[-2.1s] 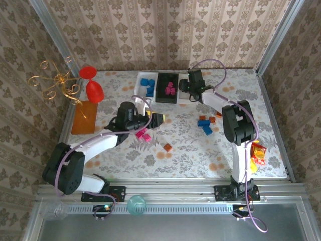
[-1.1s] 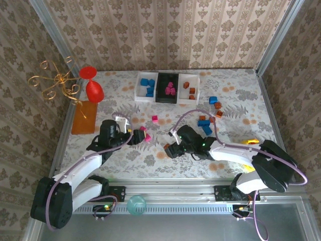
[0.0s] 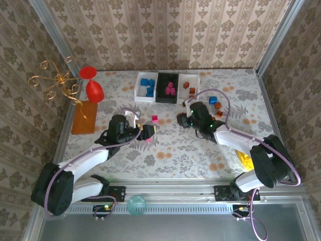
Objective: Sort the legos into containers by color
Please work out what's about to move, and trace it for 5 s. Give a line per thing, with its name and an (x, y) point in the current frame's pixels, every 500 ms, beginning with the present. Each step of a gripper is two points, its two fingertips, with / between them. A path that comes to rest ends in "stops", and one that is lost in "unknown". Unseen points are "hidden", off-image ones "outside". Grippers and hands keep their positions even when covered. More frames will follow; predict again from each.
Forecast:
orange lego brick: (180, 117) hidden (184, 88) (184, 88) (184, 88) (184, 88) (184, 88) hidden hidden hidden hidden
blue lego brick: hidden (207, 130) (207, 130) hidden hidden hidden hidden hidden (148, 93) stops
robot's left gripper: (146, 126)/(155, 127) (159, 114)/(169, 116) (159, 112)/(170, 115) (167, 118)/(176, 123) (167, 118)/(176, 124) (166, 118)/(176, 123) (150, 107)/(160, 110) (133, 111)/(144, 111) (131, 115)/(142, 114) (151, 119)/(162, 122) (162, 119)/(172, 123)
robot's right gripper: (179, 117)/(183, 115) (185, 86)/(191, 87) (189, 95)/(201, 95) (198, 125)/(213, 126) (197, 129)/(209, 129) (193, 129)/(198, 128) (183, 105)/(188, 104) (155, 86)/(159, 87) (143, 79)/(151, 80) (176, 94)/(188, 94) (195, 121)/(210, 121)

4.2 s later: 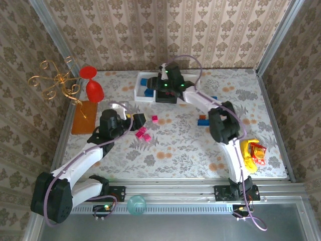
blue lego brick: (203, 123) (202, 123) (201, 123) (200, 123) hidden hidden hidden (143, 93) stops
robot's left gripper: (134, 115)/(145, 115) (160, 118)/(170, 123) (162, 118)/(172, 123) (162, 118)/(172, 122) (158, 119)/(168, 122) (136, 108)/(147, 108) (126, 111)/(137, 110) (126, 114)/(137, 113) (129, 122)/(140, 121) (131, 128)/(141, 128) (131, 129)/(141, 129)
robot's right gripper: (149, 83)/(158, 84) (188, 111)/(201, 110) (195, 123)/(210, 123) (195, 120)/(206, 120) (193, 121)/(204, 121) (168, 104)/(178, 104) (145, 85)/(154, 85) (142, 81)/(154, 81) (155, 107)/(167, 105) (152, 119)/(162, 117) (152, 120)/(159, 118)

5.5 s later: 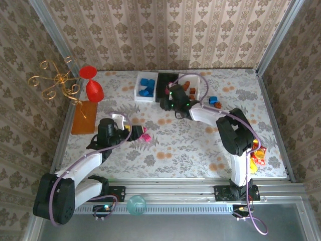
pink lego brick: (139, 135) hidden hidden hidden hidden hidden hidden hidden (169, 95) stops
robot's left gripper: (132, 127)/(142, 127) (138, 125)/(148, 127) (137, 126)/(148, 127) (133, 133)/(144, 135) (134, 137)/(143, 138) (138, 133)/(144, 134) (150, 107)/(156, 108) (162, 86)/(170, 87) (147, 102)/(158, 105) (137, 125)/(148, 126) (139, 125)/(145, 126)
robot's right gripper: (162, 103)/(167, 103) (162, 79)/(169, 81) (174, 96)/(185, 97) (184, 117)/(196, 116) (184, 117)/(196, 117) (185, 116)/(198, 116) (187, 116)/(199, 117) (190, 117)/(202, 118) (187, 122)/(199, 122) (176, 126)/(188, 124) (176, 127)/(189, 125)

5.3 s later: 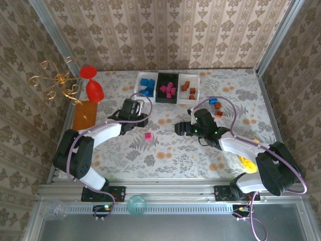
pink lego brick: (148, 136) (148, 136) (148, 136) (148, 136) hidden hidden hidden hidden (162, 93) stops
robot's left gripper: (141, 118)/(146, 119) (160, 90)/(165, 91) (160, 76)/(169, 77) (147, 101)/(158, 104) (143, 132)/(154, 134) (148, 134)/(153, 135) (157, 100)/(163, 101) (159, 83)/(165, 84) (157, 84)/(167, 87) (151, 104)/(162, 106) (150, 116)/(160, 119)
robot's right gripper: (176, 127)/(189, 125) (178, 126)/(191, 125) (183, 126)/(196, 125) (183, 127)/(196, 126) (176, 127)/(188, 124) (178, 125)/(191, 123) (182, 125)/(195, 123) (186, 126)/(200, 124) (189, 125)/(203, 124) (194, 116)/(209, 117) (191, 112)/(203, 112)

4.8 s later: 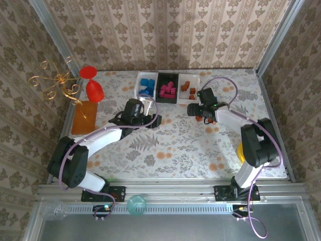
orange lego brick: (199, 117) hidden hidden hidden hidden (184, 95) stops
robot's left gripper: (150, 114)/(160, 117) (149, 115)/(159, 119) (147, 115)/(157, 119) (146, 115)/(156, 118) (145, 114)/(155, 117) (145, 114)/(155, 117) (149, 115)/(159, 118) (153, 119)/(165, 125) (156, 121)/(169, 127) stops
robot's right gripper: (191, 110)/(204, 111) (192, 117)/(201, 117) (189, 115)/(192, 115) (182, 92)/(186, 92) (185, 89)/(189, 89) (181, 81)/(192, 84) (193, 99)/(209, 100) (204, 117)/(222, 119) (203, 125)/(219, 128) (204, 120)/(216, 123) (206, 116)/(213, 117)

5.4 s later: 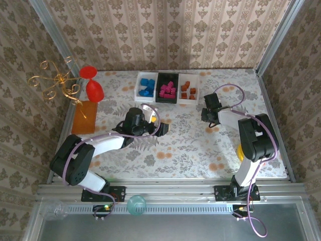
orange lego brick: hidden (219, 114) (219, 114) (219, 114) (219, 114) (219, 114) hidden hidden hidden (188, 95) (188, 95)
robot's left gripper: (157, 119)/(169, 125) (154, 117)/(167, 123) (154, 117)/(167, 123) (162, 119)/(173, 127) (164, 122)/(175, 129) (163, 122)/(175, 129) (163, 121)/(174, 129) (153, 116)/(166, 122) (149, 116)/(162, 120) (156, 117)/(168, 123) (165, 121)/(175, 128)
robot's right gripper: (206, 116)/(211, 117) (190, 94)/(195, 95) (184, 85)/(193, 86) (203, 99)/(216, 101) (214, 111)/(226, 115) (214, 112)/(223, 115) (215, 114)/(220, 115) (200, 102)/(204, 103) (186, 86)/(194, 89) (203, 91)/(214, 94) (215, 102)/(226, 104)

